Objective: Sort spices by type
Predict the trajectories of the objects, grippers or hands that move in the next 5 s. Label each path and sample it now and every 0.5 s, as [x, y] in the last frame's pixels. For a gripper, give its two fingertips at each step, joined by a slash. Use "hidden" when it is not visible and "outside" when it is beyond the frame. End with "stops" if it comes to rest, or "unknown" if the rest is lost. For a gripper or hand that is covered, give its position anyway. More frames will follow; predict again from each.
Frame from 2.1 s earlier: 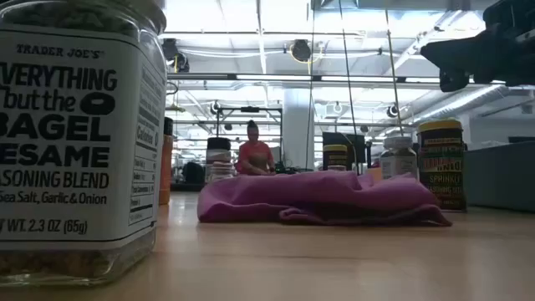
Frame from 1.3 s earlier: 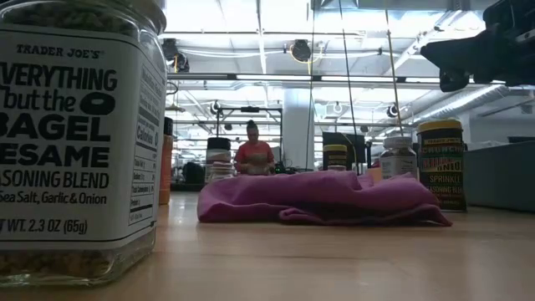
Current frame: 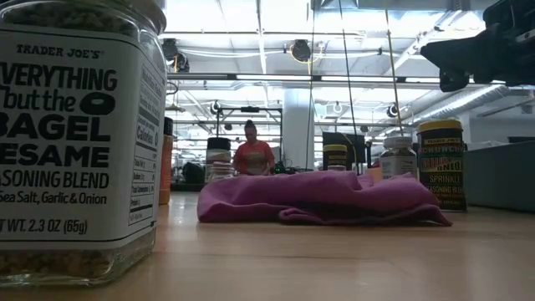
robot's left gripper: [145, 74]/[144, 73] [145, 74]/[144, 73] [145, 74]/[145, 73] [145, 74]/[145, 74] [145, 74]/[144, 74] [140, 61]/[140, 60] outside [189, 49]/[189, 49] [193, 41]/[193, 41] stops
robot's right gripper: [426, 49]/[423, 50] [426, 49]/[423, 50] [426, 49]/[423, 50] [426, 49]/[423, 50] [426, 49]/[423, 50] [426, 47]/[423, 49] [408, 21]/[407, 24] [374, 50]/[375, 52] [356, 67]/[358, 68] [365, 55]/[366, 57] [348, 30]/[349, 33]

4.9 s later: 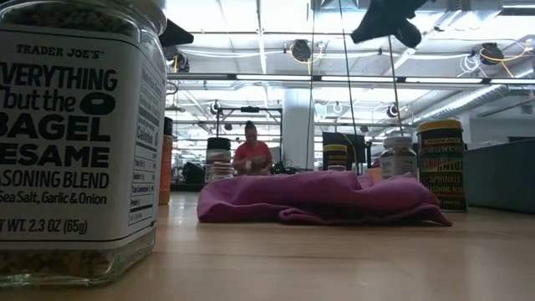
dark spice jar with yellow lid: [335, 168] [335, 168] [335, 168] [335, 168] [335, 168] [336, 168] [337, 168] [336, 150] [458, 94] [469, 119] [476, 149]
robot's left gripper: [193, 40]/[193, 40] [193, 40]/[193, 39] [193, 41]/[193, 40] [192, 41]/[193, 41] [192, 43]/[192, 43] [192, 43]/[192, 43] [192, 44]/[192, 44] [192, 44]/[192, 44] [190, 50]/[190, 50] stops
robot's right gripper: [351, 35]/[353, 38] [333, 36]/[334, 38] [328, 87]/[330, 88] [330, 117]/[338, 118] [325, 129]/[343, 130] [322, 144]/[340, 144] [326, 158]/[341, 157] [333, 112]/[344, 114] [443, 80]/[459, 82] [480, 139]/[498, 136] [458, 149]/[475, 147]

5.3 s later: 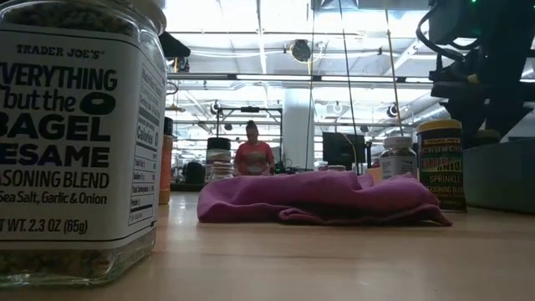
dark spice jar with yellow lid: [481, 166] [481, 166] [481, 166] [481, 166] [481, 166] [481, 166] [481, 166] [481, 166] [481, 166] [479, 166] [464, 167]
robot's right gripper: [460, 149]/[486, 147] [442, 105]/[456, 106] [478, 127]/[478, 127] [476, 143]/[476, 143] [477, 158]/[477, 158] [480, 159]/[480, 159] [475, 149]/[475, 149] [486, 84]/[486, 84] outside outside outside

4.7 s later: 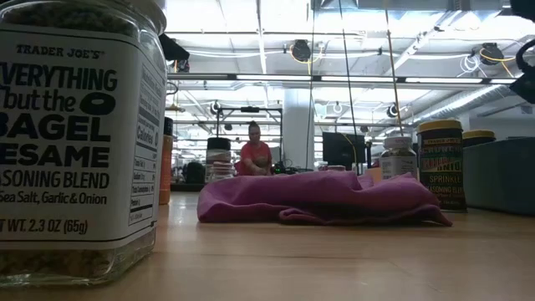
dark spice jar with yellow lid: [477, 166] [464, 167] stops
robot's left gripper: [188, 57]/[188, 57] [188, 57]/[188, 57] [190, 53]/[190, 52] [191, 43]/[191, 43] [195, 54]/[195, 54] [214, 79]/[214, 79] [208, 106]/[210, 103] [217, 132]/[222, 130] [218, 144]/[219, 142] [221, 148]/[222, 148] [221, 148]/[223, 147]
robot's right gripper: outside outside [398, 36]/[398, 36] [303, 23]/[303, 23] [351, 62]/[351, 62] [357, 61]/[357, 61] [360, 66]/[360, 66] stops

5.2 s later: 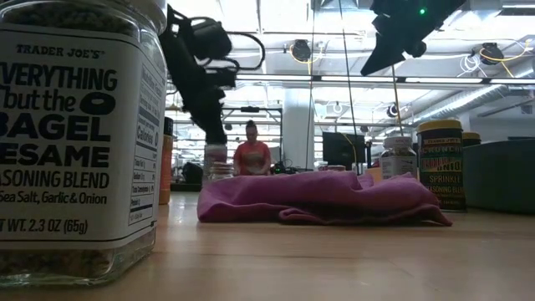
robot's left gripper: [216, 139]/[221, 140] [158, 102]/[170, 103] [135, 120]/[149, 121] [135, 122]/[150, 123] [131, 133]/[146, 135] [131, 144]/[146, 147] [130, 148]/[147, 151] [133, 129]/[149, 132] [183, 89]/[190, 86] [203, 52]/[191, 46] [187, 46]/[175, 43]
robot's right gripper: [363, 73]/[363, 73] [363, 74]/[363, 74] [362, 75]/[362, 75] [364, 81]/[364, 81] [363, 81]/[363, 81] [364, 81]/[364, 81] [364, 81]/[364, 81] [363, 79]/[363, 79] [355, 81]/[355, 81] [334, 95]/[335, 95] [335, 135]/[333, 135]

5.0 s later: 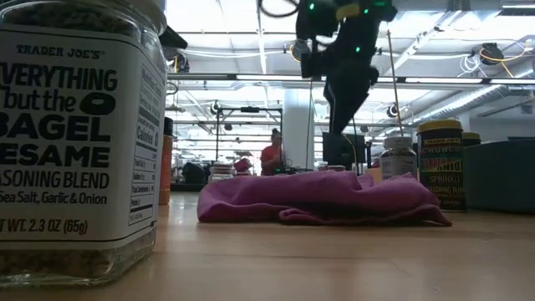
robot's left gripper: [187, 46]/[175, 43] [179, 35]/[170, 31] stops
robot's right gripper: [335, 135]/[333, 135] [337, 171]/[338, 168] [336, 172]/[337, 171] [335, 170]/[335, 169] [330, 164]/[331, 163] [328, 169]/[331, 168] [325, 180]/[328, 178] [327, 164]/[329, 163] [350, 122]/[356, 122] [385, 149]/[395, 148] [380, 163]/[390, 163]

